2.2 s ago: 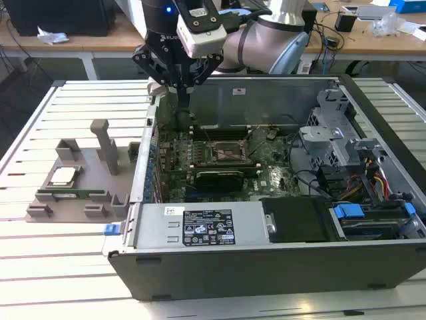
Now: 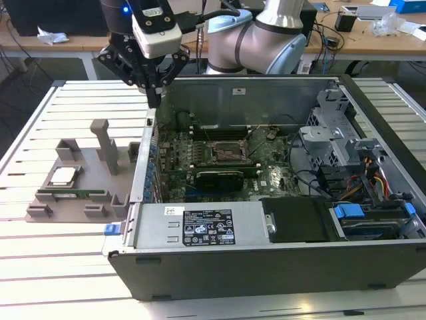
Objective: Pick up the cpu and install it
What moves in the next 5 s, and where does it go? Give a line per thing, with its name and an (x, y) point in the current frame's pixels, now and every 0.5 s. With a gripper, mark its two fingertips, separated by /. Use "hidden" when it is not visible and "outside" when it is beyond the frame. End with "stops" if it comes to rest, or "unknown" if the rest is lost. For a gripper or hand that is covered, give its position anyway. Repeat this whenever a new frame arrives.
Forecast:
gripper: (157, 106)/(157, 106) (151, 106)/(150, 106) (141, 106)/(141, 106) (135, 106)/(135, 106) (130, 106)/(130, 106) (118, 106)/(118, 106) (115, 106)/(114, 106) (111, 106)/(110, 106) (104, 106)/(104, 106) (99, 106)/(98, 106) (92, 106)/(92, 106)

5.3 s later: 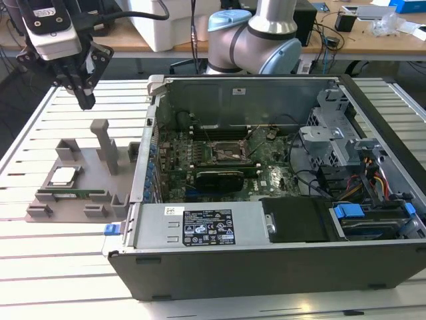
gripper: (89, 106)/(89, 106) (83, 107)/(83, 107) (78, 107)/(78, 107) (72, 107)/(71, 107) (64, 107)/(63, 107) (57, 107)/(57, 107) (51, 107)/(50, 107) (45, 107)/(44, 107) (38, 107)/(38, 107) (33, 107)/(33, 107) (29, 107)/(29, 107)

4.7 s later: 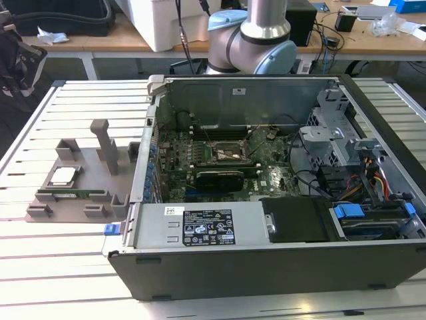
gripper: (31, 107)/(31, 107) (27, 107)/(27, 107) (23, 107)/(22, 107) (16, 107)/(16, 107) (10, 107)/(10, 107) (8, 107)/(8, 107) (8, 107)/(7, 107) (8, 107)/(7, 107) (13, 108)/(2, 107) (22, 106)/outside (24, 106)/outside

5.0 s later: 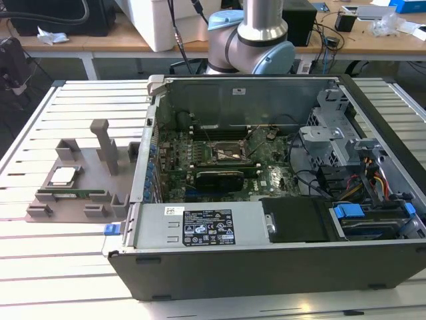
gripper: (24, 106)/outside (24, 106)/outside (26, 110)/outside (29, 116)/outside (32, 121)/outside (34, 125)/(1, 124) (36, 128)/(3, 127) (38, 131)/(5, 130) (39, 133)/(7, 133) (41, 136)/(8, 135) (42, 138)/(10, 137)

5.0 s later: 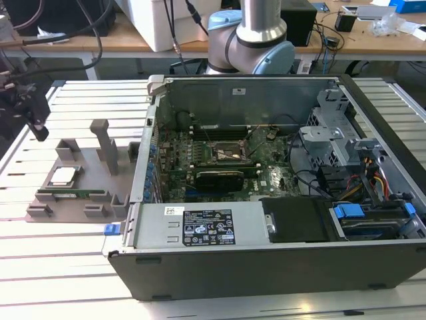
gripper: (42, 138)/(10, 137) (43, 140)/(11, 139) (45, 143)/(13, 142) (46, 145)/(15, 144) (47, 147)/(16, 146) (48, 149)/(17, 148) (49, 151)/(19, 150) (50, 153)/(20, 152) (52, 156)/(22, 155) (53, 158)/(23, 157) (54, 159)/(25, 159)

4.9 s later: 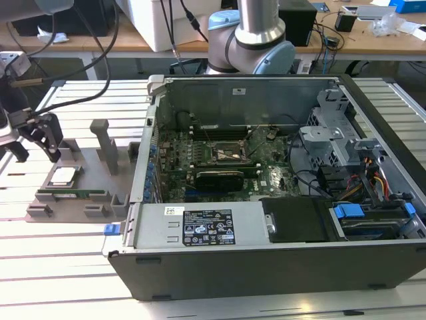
gripper: (54, 159)/(24, 158) (55, 160)/(25, 160) (56, 162)/(26, 161) (57, 164)/(28, 163) (58, 166)/(29, 165) (59, 167)/(30, 166) (60, 169)/(31, 168) (60, 170)/(32, 169) (62, 172)/(33, 171) stops

